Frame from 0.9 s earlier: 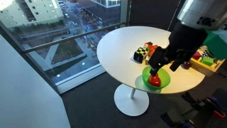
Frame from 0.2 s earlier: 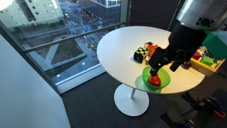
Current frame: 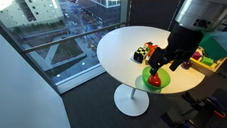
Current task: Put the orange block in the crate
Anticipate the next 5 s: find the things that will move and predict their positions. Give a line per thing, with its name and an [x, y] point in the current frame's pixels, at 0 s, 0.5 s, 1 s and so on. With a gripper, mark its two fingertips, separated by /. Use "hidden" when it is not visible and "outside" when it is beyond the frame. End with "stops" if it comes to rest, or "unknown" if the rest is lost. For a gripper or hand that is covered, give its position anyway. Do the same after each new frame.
gripper: [171, 70]/[153, 74] [169, 63]/[152, 67] [168, 56]/[152, 60] [172, 53]/[156, 55] [175, 53]/[158, 54] [175, 53]/[160, 54] [173, 53]/[158, 53] [173, 53]/[158, 54] [170, 53]/[155, 53] [166, 54]/[152, 53] [163, 55]/[150, 54]

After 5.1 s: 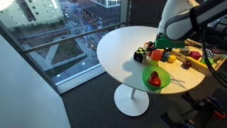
orange block: [156, 55] [158, 52] [168, 47] [180, 45] [194, 44] [199, 57] stops
gripper: [163, 55]/[151, 55] [162, 53]/[155, 52] [172, 47]/[164, 46] [184, 44]/[176, 44] [199, 45]/[190, 45] [207, 45]/[193, 46] [202, 45]/[186, 45] [194, 46]/[178, 46] [195, 46]/[179, 47] [198, 42]/[182, 44] [199, 34]/[183, 37]

